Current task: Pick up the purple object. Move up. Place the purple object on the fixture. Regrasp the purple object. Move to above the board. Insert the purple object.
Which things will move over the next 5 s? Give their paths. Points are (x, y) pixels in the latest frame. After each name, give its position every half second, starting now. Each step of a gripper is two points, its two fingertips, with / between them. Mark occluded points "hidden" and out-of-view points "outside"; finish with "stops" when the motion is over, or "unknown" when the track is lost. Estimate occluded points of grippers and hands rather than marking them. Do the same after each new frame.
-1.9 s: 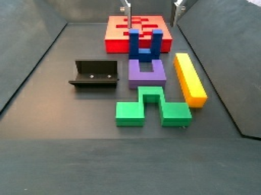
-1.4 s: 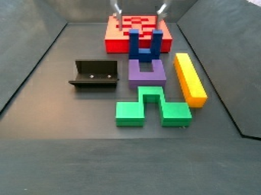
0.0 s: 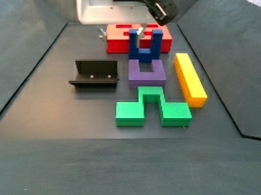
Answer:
purple U-shaped block: (147, 74) (147, 74) (147, 74) (147, 74) (147, 74) (147, 74) (144, 73) (142, 73) (142, 74) (141, 69) (131, 53)
gripper: (106, 46)/(135, 46) (110, 49)/(137, 49) (111, 52)/(138, 52) (113, 58)/(141, 57) (115, 63)/(142, 62) (117, 67)/(142, 66) (123, 67)/(135, 67) (121, 67)/(132, 67) (122, 68)/(133, 68) (122, 62)/(133, 62) (123, 53)/(135, 53)

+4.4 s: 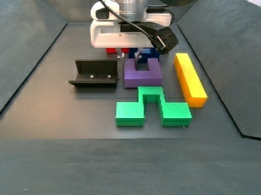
purple U-shaped block: (143, 72) (133, 56) (123, 40) (113, 24) (106, 24) (101, 32) (97, 44) (92, 55) (91, 63) stops
gripper: (122, 65)/(134, 65) (123, 53)/(135, 53) (114, 44)/(128, 44) (91, 14)/(107, 15) (81, 8)/(97, 8) (82, 17)/(96, 17) (74, 27)/(89, 29) (72, 41)/(85, 43) (66, 49)/(90, 51) (57, 37)/(88, 41) (52, 21)/(84, 30)

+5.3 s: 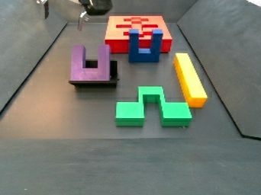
purple U-shaped block: (91, 63) (91, 63) (91, 63) (91, 63) (91, 63) (91, 63) (91, 63) (90, 63) (86, 62) stops
gripper: (44, 15)/(77, 27) (41, 11)/(72, 23) (36, 9)/(67, 19) (34, 10)/(66, 16) (40, 25)/(73, 29) (54, 43)/(85, 46) (60, 51)/(90, 54) (52, 55)/(83, 57) (57, 60)/(87, 60) (65, 59)/(78, 59) (66, 59)/(79, 59)

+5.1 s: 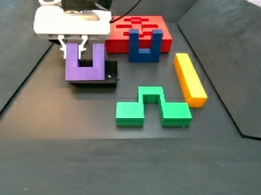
purple U-shaped block: (86, 62) (82, 53) (78, 42) hidden hidden hidden hidden hidden hidden (134, 0) (134, 1)
gripper: (65, 59)/(79, 60) (65, 59)/(78, 59) (48, 15)/(65, 15) outside outside outside outside outside outside outside outside

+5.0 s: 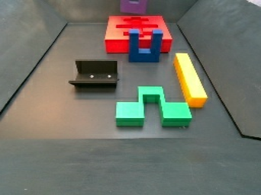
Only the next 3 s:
purple U-shaped block: (134, 1) (135, 5) (136, 7) (134, 8) (135, 10) (137, 10) (138, 10)
gripper: outside outside outside/(131, 0) (120, 1)/(129, 2) (121, 3)/(130, 4) (124, 4)/(133, 5) (123, 6)/(132, 7)

